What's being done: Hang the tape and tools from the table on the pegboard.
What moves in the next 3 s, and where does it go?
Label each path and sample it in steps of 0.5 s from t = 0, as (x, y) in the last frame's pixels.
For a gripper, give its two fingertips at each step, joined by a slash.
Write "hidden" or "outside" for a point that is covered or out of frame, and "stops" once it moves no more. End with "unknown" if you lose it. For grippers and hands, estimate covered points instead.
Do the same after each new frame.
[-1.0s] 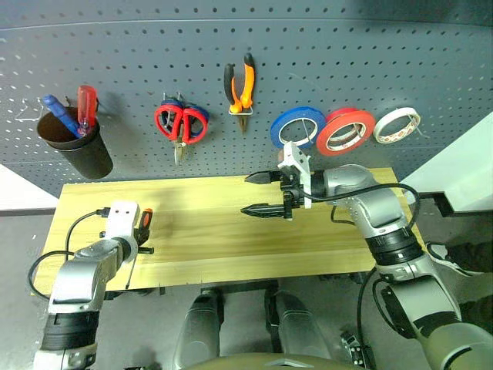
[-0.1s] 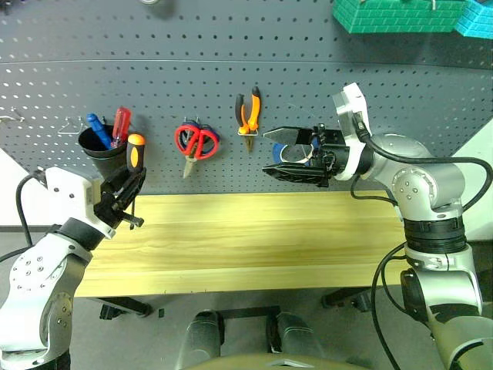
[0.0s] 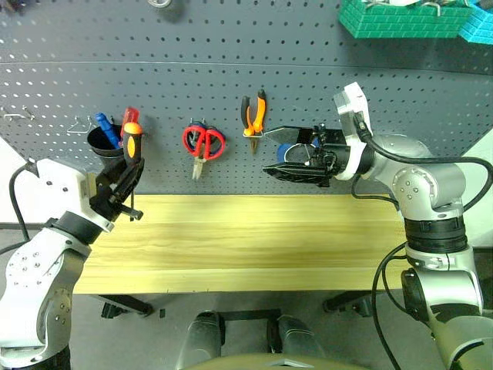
orange and black screwdriver: (132, 158) (122, 125) (111, 91) (122, 122) (119, 133) (110, 136) (102, 138)
left gripper: (126, 156)/(143, 159) (115, 124)/(132, 127) (103, 93)/(120, 95) (103, 96)/(126, 103) (110, 118)/(144, 136) (155, 179)/(174, 208) (186, 210)/(196, 244)
right gripper: (263, 134)/(263, 169) (263, 133)/(261, 168) (262, 132)/(259, 166) (265, 133)/(260, 168) (272, 146)/(268, 181) (286, 176)/(280, 208) (293, 193)/(284, 223)

